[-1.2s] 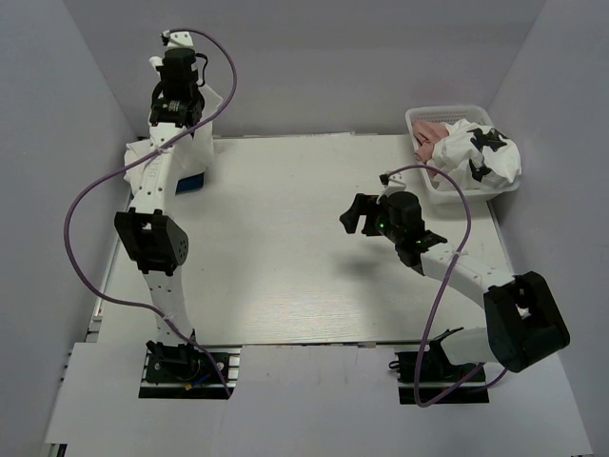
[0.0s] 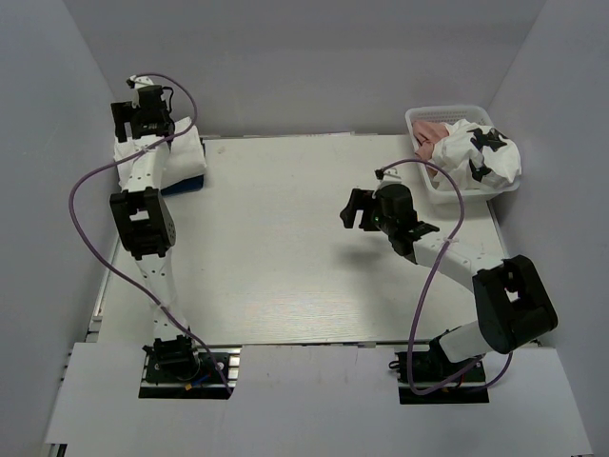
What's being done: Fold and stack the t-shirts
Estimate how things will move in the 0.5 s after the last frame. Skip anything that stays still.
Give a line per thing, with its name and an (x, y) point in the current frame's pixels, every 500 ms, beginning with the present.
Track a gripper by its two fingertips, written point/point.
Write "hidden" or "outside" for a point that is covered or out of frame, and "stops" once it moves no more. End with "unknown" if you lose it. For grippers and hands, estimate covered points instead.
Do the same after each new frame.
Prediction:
robot's left gripper: (117, 133)/(145, 129) (145, 130)/(175, 121)

